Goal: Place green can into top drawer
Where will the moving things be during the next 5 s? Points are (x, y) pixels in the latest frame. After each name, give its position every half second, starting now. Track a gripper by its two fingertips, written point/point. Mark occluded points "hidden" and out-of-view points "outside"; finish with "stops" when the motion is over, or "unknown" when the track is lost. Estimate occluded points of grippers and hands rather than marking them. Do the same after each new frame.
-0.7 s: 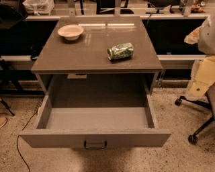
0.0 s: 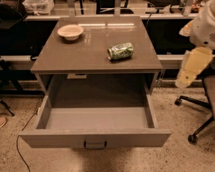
green can: (121, 51) (121, 51) (121, 51) (121, 51) (121, 51) (121, 51) (122, 52) (125, 54) (128, 57) (127, 63) (128, 68)
robot gripper with yellow fingers: (181, 86)/(178, 78) (160, 66)/(158, 58) (144, 59)/(143, 51) (132, 58)/(131, 49) (120, 57)/(119, 48) (117, 60)/(116, 50) (119, 61)/(118, 52) (123, 62)/(122, 54) (127, 66)/(126, 56) (125, 72)/(124, 62) (126, 77)/(125, 67)

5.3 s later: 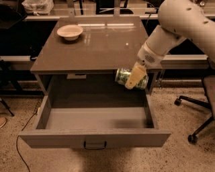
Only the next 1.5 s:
green can: (132, 79) (124, 99) (116, 110) (117, 112)
robot gripper with yellow fingers: (129, 88)/(128, 78) (119, 107)/(120, 98) (112, 116)/(113, 107) (111, 116)/(112, 107)

